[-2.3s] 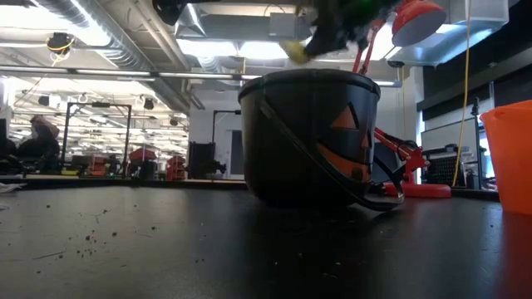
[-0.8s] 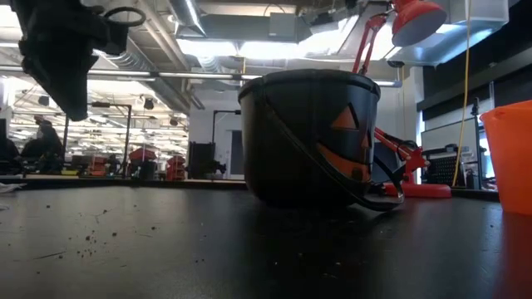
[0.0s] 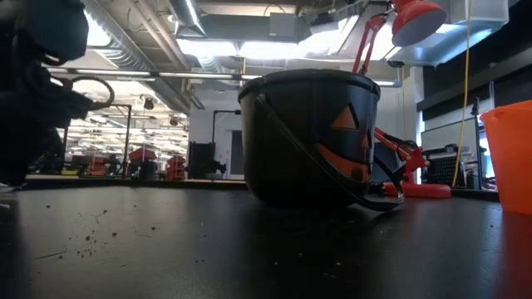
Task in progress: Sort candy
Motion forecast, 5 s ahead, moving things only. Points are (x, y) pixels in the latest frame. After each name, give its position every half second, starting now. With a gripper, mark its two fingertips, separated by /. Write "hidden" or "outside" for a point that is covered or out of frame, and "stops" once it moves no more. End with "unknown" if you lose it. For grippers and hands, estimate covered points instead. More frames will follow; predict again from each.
red candy in clear wrapper: (5, 188) (9, 187) (15, 189) (24, 194) (38, 196) (68, 191) (74, 189) (75, 189) (89, 184) (191, 49) hidden
left gripper: (14, 186)/(2, 183) (41, 187)/(29, 184) (53, 190)/(41, 186) (45, 194)/(32, 191) (52, 188)/(31, 182) (119, 137)/(63, 115) (109, 159)/(72, 145) (88, 192)/(77, 188) (103, 190)/(93, 185) (188, 46)/(179, 41) outside

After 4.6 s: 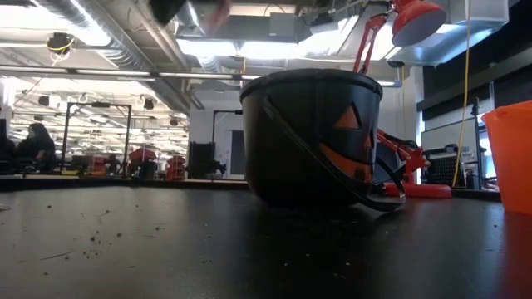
red candy in clear wrapper: (214, 17) hidden hidden hidden hidden (499, 35) hidden hidden hidden hidden hidden
yellow and purple candy packet: (2, 208) (2, 208) (2, 208) (2, 208) (2, 208) (2, 208) (2, 208) (2, 208) (2, 208) (8, 202) (60, 159)
left gripper: (208, 12)/(199, 7) outside outside outside outside outside outside outside (2, 177)/(0, 172) (3, 200)/(0, 198) (66, 159)/(52, 158)
right gripper: outside outside (287, 7)/(285, 0) outside outside (494, 34)/(490, 27) (522, 66)/(519, 55) outside outside outside outside

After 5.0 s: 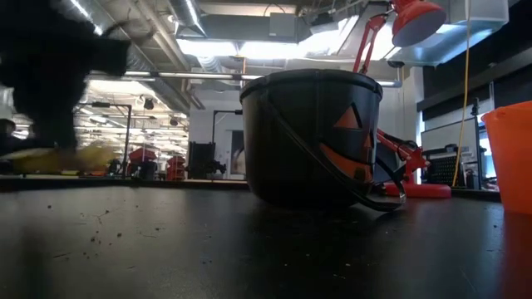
yellow and purple candy packet: (60, 159) (194, 12) hidden hidden hidden hidden (288, 33) hidden hidden hidden hidden
left gripper: (66, 159)/(52, 158) (193, 8)/(181, 7) outside outside outside outside outside outside (208, 8)/(198, 5) (194, 13)/(185, 11) (182, 20)/(174, 18)
right gripper: outside outside outside outside (305, 18)/(301, 12) (294, 27)/(290, 21) (292, 48)/(290, 28) (295, 64)/(293, 29) (287, 45)/(283, 28) (321, 64)/(313, 54) (356, 91)/(346, 84)

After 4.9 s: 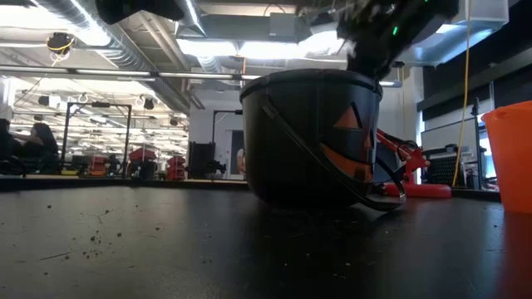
black jack-o'-lantern bucket: (312, 138) (306, 135) (283, 120) stops
left gripper: (181, 18)/(173, 17) (185, 25)/(178, 22) (190, 33)/(183, 29) (193, 33)/(194, 14) (195, 39)/(202, 20) (213, 57)/(209, 53) (223, 69)/(211, 75) (209, 60)/(200, 69) (194, 42)/(188, 58) outside outside
right gripper: (356, 88)/(346, 81) (356, 101)/(347, 95) (341, 93)/(332, 85) (337, 101)/(327, 93) (334, 123)/(324, 112) (326, 107)/(317, 96) (322, 88)/(314, 77) (331, 60)/(325, 46) (347, 27)/(347, 12) (352, 36)/(353, 24) (356, 44)/(357, 32)

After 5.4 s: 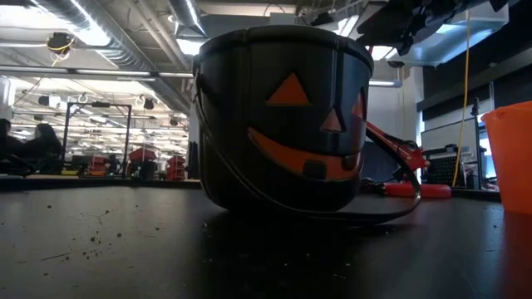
left gripper: outside outside outside (211, 2)/(201, 0) (252, 19)/(242, 20) (274, 51)/(263, 55) (266, 79)/(254, 85) (266, 79)/(252, 86) (267, 82)/(247, 90) (266, 83)/(244, 91) (257, 68)/(236, 78)
right gripper: (356, 43)/(357, 31) (356, 42)/(357, 29) (356, 42)/(357, 29) (354, 38)/(355, 25) (353, 36)/(354, 22) (353, 36)/(354, 22) (353, 35)/(354, 21) (351, 35)/(351, 19) (342, 37)/(342, 21) (333, 29)/(334, 12) (334, 30)/(335, 12)

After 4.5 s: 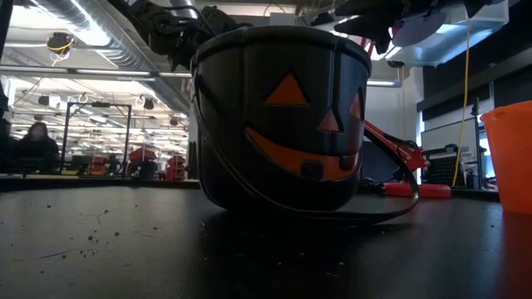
left gripper: (266, 83)/(244, 91) (257, 68)/(236, 78) (249, 56)/(229, 66) outside outside outside outside outside (7, 166)/(0, 166) outside outside
right gripper: (333, 29)/(334, 12) (334, 30)/(335, 12) (334, 29)/(336, 12) (335, 26)/(337, 7) (336, 22)/(338, 3) stops

